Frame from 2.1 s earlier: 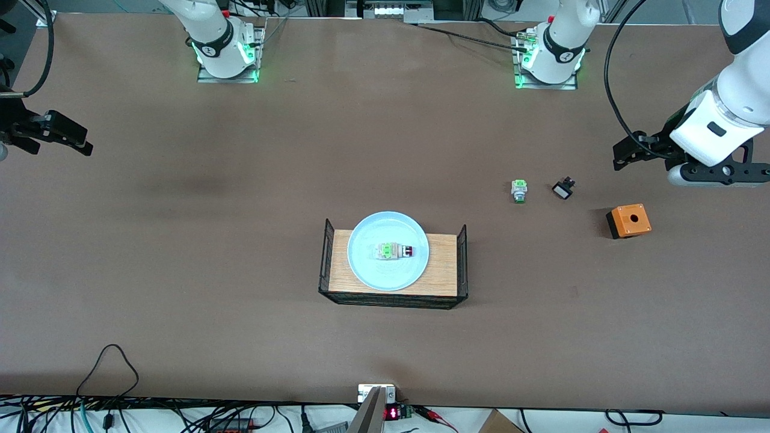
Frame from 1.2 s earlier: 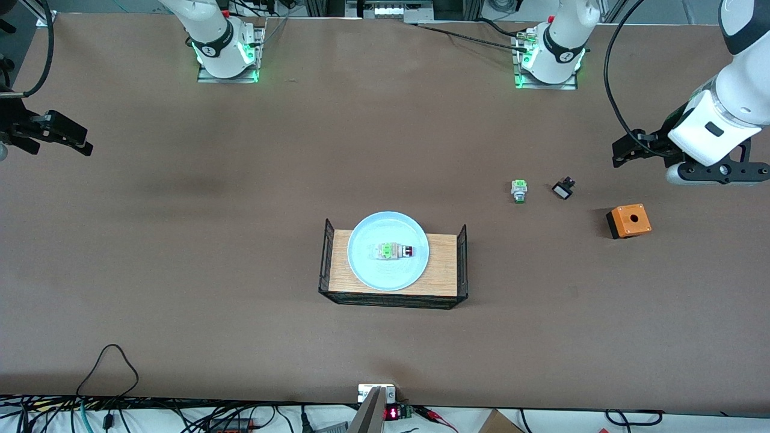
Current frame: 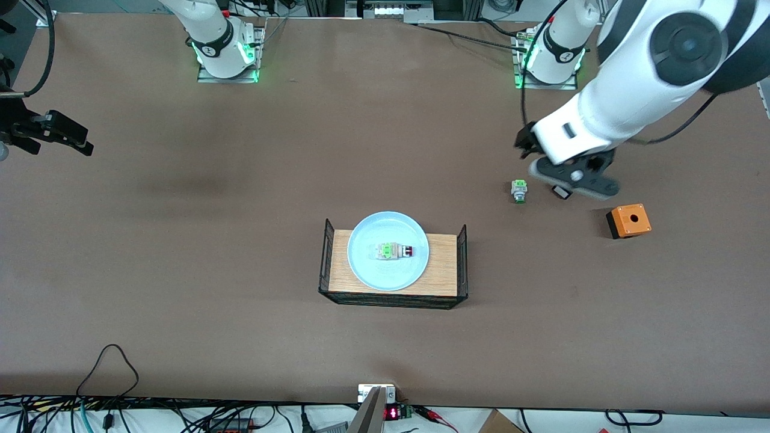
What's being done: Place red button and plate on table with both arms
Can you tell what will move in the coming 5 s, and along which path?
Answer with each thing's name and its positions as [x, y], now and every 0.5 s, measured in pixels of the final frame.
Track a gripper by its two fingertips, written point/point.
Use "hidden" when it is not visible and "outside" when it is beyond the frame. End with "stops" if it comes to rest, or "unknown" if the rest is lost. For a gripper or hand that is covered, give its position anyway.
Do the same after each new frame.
red push button with green and white body: [395, 251] [395, 251] [395, 251] [395, 251] [395, 250] [395, 244] [396, 241] hidden [563, 235] [573, 239] [569, 243]
robot's left gripper: [525, 154]/[570, 168] [455, 191]/[484, 223] [401, 222]/[418, 258] [385, 226]/[398, 260] [382, 233]/[391, 258] [381, 243]/[386, 258] [400, 216]/[409, 231] [494, 217]/[510, 227] [563, 232]/[578, 237] [567, 240]/[581, 245] [560, 245]/[573, 249]

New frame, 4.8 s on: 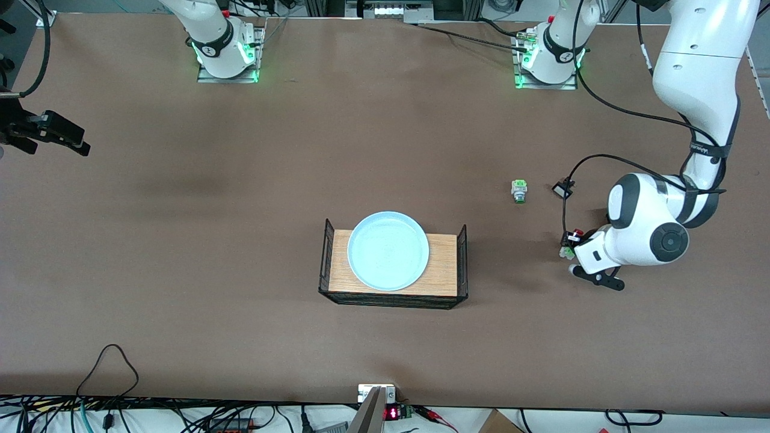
robot's left gripper: [564, 243]/[577, 248] [558, 244]/[574, 249] [552, 237]/[582, 248] [581, 219]/[615, 232] [612, 175]/[656, 187] [637, 185]/[686, 194] [646, 154]/[695, 160] [647, 153]/[695, 157] [647, 150]/[695, 154] stops
robot's right gripper: [37, 150]/[86, 152] [45, 150]/[93, 151] [106, 146]/[148, 155] [208, 144]/[245, 159] [290, 156]/[326, 170] [326, 167]/[354, 188] [341, 197]/[364, 221] [351, 217]/[372, 240] [353, 219]/[372, 244] [354, 220]/[372, 244] [363, 229]/[369, 238]

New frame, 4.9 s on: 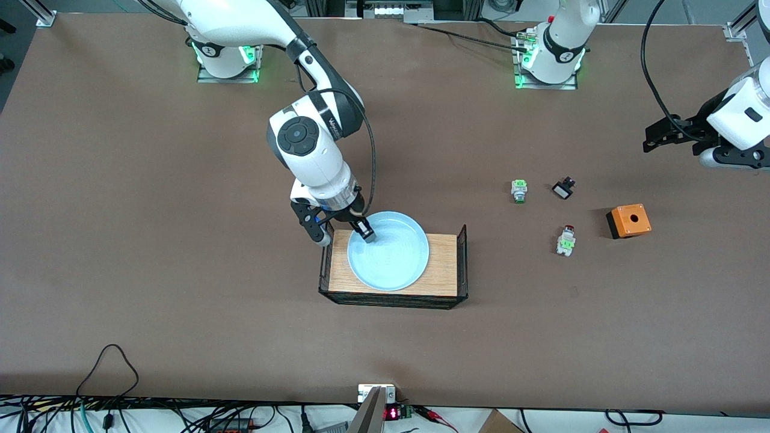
light blue plate: [387, 250] [392, 252] [397, 254] [400, 247] [351, 224] [276, 204] [226, 187] [205, 182] [200, 183] [200, 185] [206, 183]
robot's right gripper: [360, 226]/[370, 240] [371, 230]/[372, 231] [372, 230]/[373, 231] [381, 219]/[382, 220] [332, 193]/[333, 194] [232, 178]/[233, 179] [185, 170]/[187, 171] [159, 172]/[161, 172] [159, 179]/[160, 179] [164, 185]/[165, 185] [170, 183]/[172, 183]

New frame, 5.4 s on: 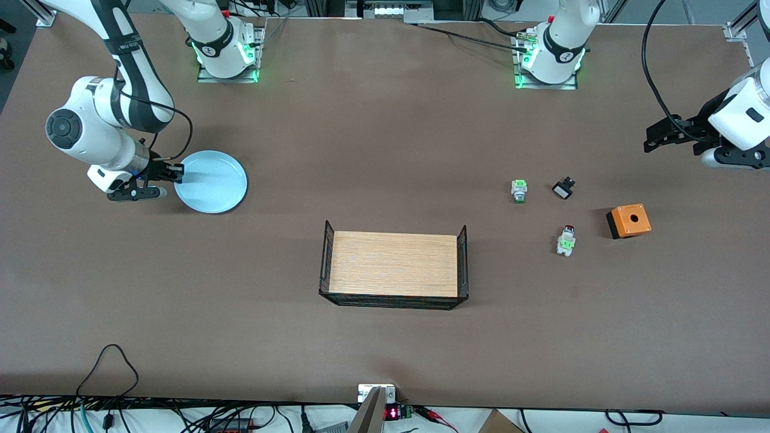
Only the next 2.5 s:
robot's right gripper: [177, 180]/[178, 180] [180, 178]/[182, 178] [162, 179]/[186, 178] [122, 172]/[159, 171] [91, 160]/[134, 162] [15, 149]/[63, 156]

